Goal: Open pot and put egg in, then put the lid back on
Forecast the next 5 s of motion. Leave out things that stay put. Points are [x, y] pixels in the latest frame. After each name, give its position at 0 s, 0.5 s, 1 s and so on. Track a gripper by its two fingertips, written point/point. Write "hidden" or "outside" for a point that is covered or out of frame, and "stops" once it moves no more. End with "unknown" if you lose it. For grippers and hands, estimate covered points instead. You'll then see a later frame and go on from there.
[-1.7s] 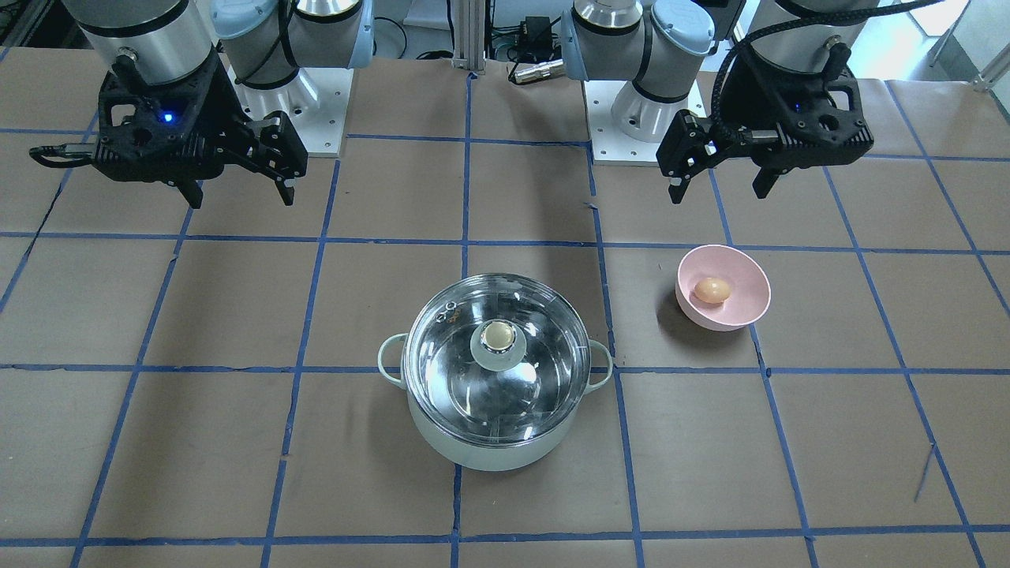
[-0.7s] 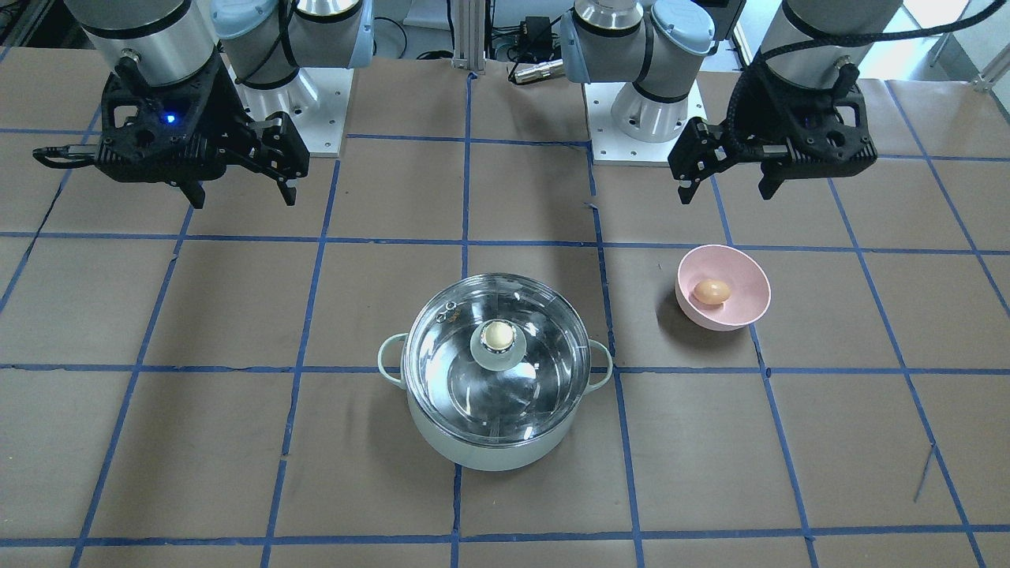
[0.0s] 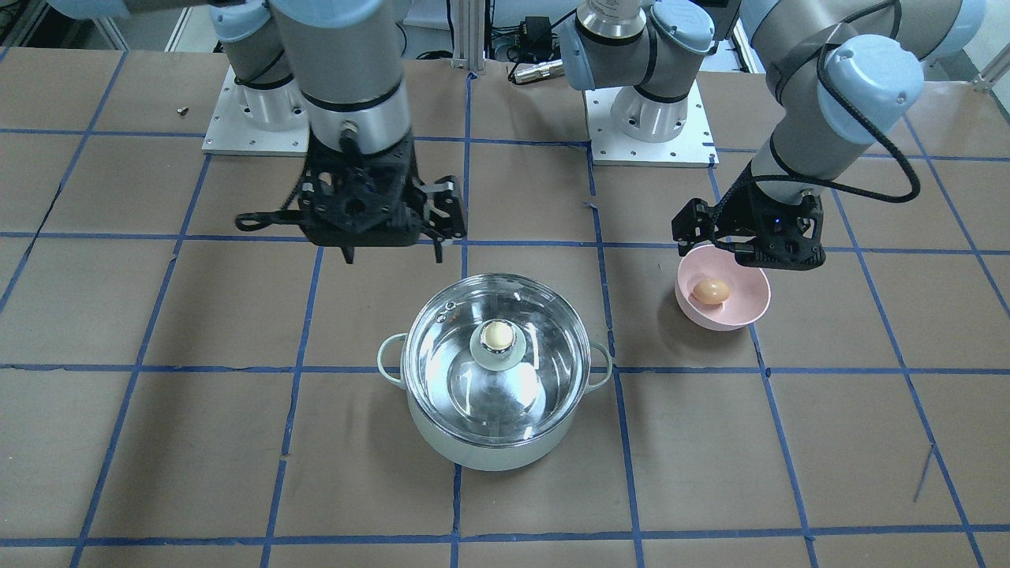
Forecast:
glass pot lid: [496, 358] [496, 358] [496, 358] [496, 358] [496, 358] [496, 358] [496, 358] [496, 358] [451, 324] [403, 286] [355, 262]
robot's left gripper: [745, 255]/[684, 251] [749, 269]/[693, 254] [747, 286]/[696, 262] [747, 288]/[700, 262] [745, 293]/[698, 267] [745, 301]/[698, 275] [740, 305]/[696, 273] [741, 310]/[701, 274] [739, 311]/[700, 274] [734, 310]/[700, 278] [728, 305]/[706, 287]
robot's right gripper: [436, 258]/[354, 258] [522, 311]/[447, 308] [521, 331]/[450, 327] [527, 347]/[457, 345] [521, 350]/[464, 351] [515, 351]/[473, 353] [521, 349]/[479, 351] [517, 347]/[480, 350] [512, 328]/[473, 331] [435, 278]/[391, 279] [343, 224]/[297, 228]

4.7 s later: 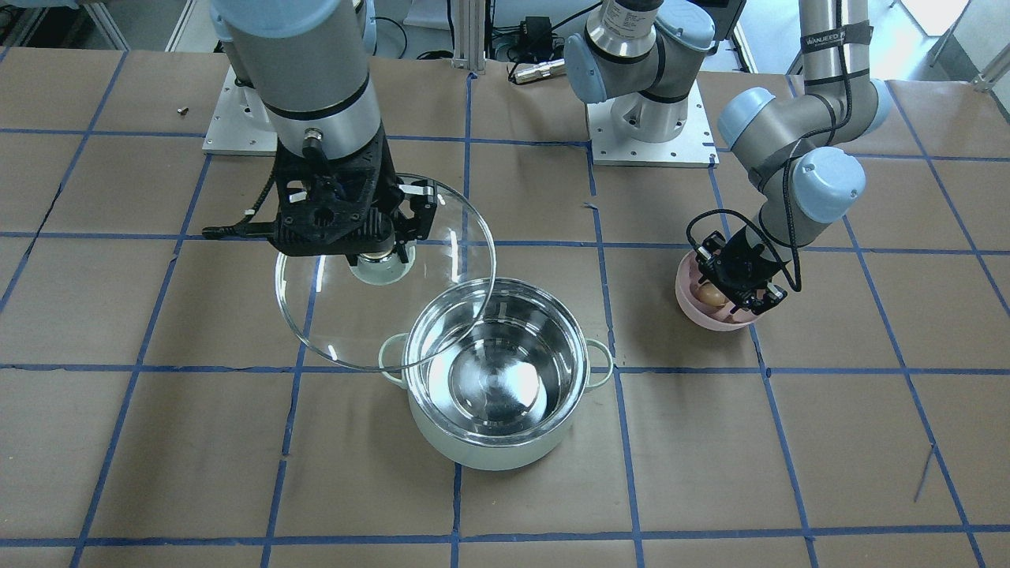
glass pot lid: [385, 273] [337, 256] [290, 238] [264, 229] [267, 229] [268, 229] [268, 229] [268, 229] [269, 229] [271, 229] [305, 244]
brown egg: [713, 293] [716, 295] [720, 296] [722, 298] [723, 301] [711, 306] [637, 321] [573, 340] [549, 378] [528, 408] [518, 421]
robot's left gripper: [733, 309]/[702, 281] [729, 305]/[708, 288] [735, 306]/[713, 289] [737, 304]/[714, 287] [755, 302]/[727, 287] [732, 310]/[701, 298] [659, 319]/[625, 311] [589, 338]/[555, 332] [572, 360]/[537, 353] [640, 341]/[569, 327] [740, 233]/[663, 225]
robot's right gripper: [404, 257]/[359, 259] [312, 215]/[265, 219] [277, 205]/[230, 207] [283, 209]/[237, 211] [284, 208]/[238, 211] [284, 208]/[237, 210] [285, 208]/[238, 210] [284, 207]/[238, 210] [285, 207]/[238, 210] [287, 207]/[240, 209] [293, 206]/[246, 209]

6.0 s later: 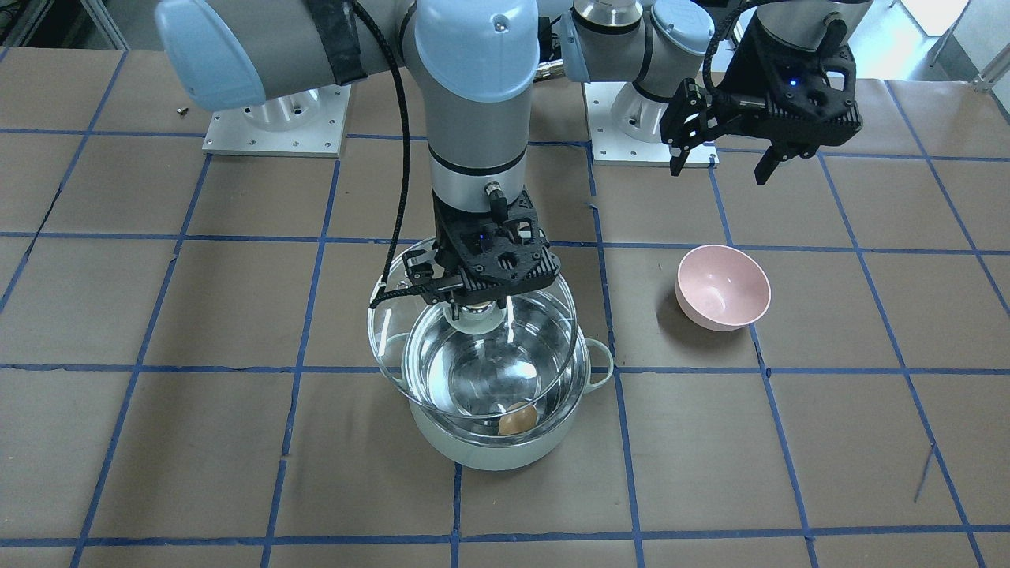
glass pot lid: [472, 327] [482, 337] [492, 347] [502, 357] stops
robot's left gripper: [754, 180]/[677, 172] [777, 176]/[697, 170] stops
robot's right gripper: [494, 303]/[453, 313] [524, 319]/[489, 335] [526, 329]/[494, 348] [527, 336]/[497, 356] [524, 334]/[495, 355] [522, 334]/[493, 355] [521, 336]/[492, 357] [516, 333]/[487, 354] [516, 337]/[487, 358] stops

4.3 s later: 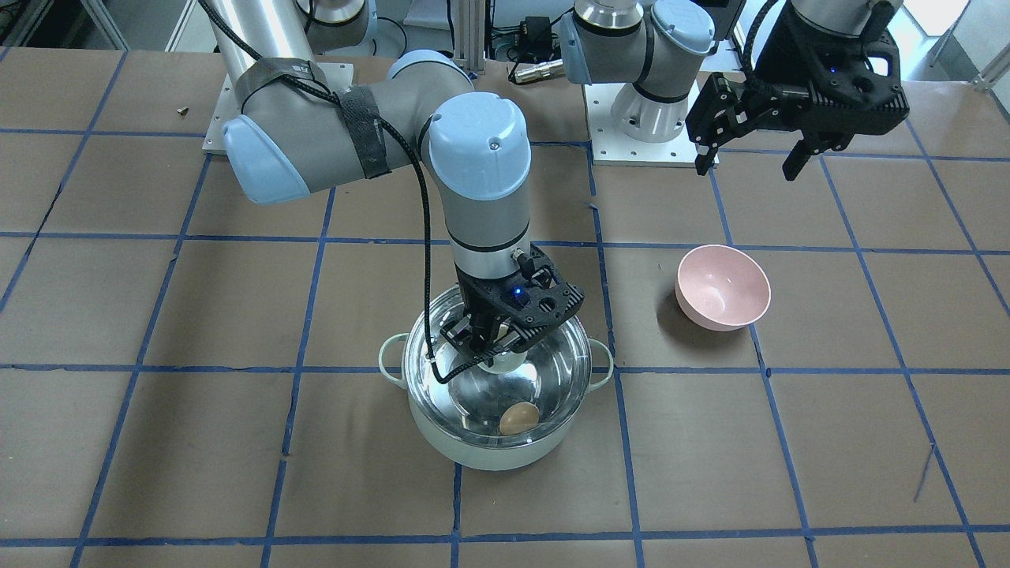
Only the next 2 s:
robot's right gripper: [517, 340]/[488, 361] [517, 342]/[488, 363] [521, 336]/[481, 366] [518, 332]/[472, 363] [415, 273]/[338, 302]

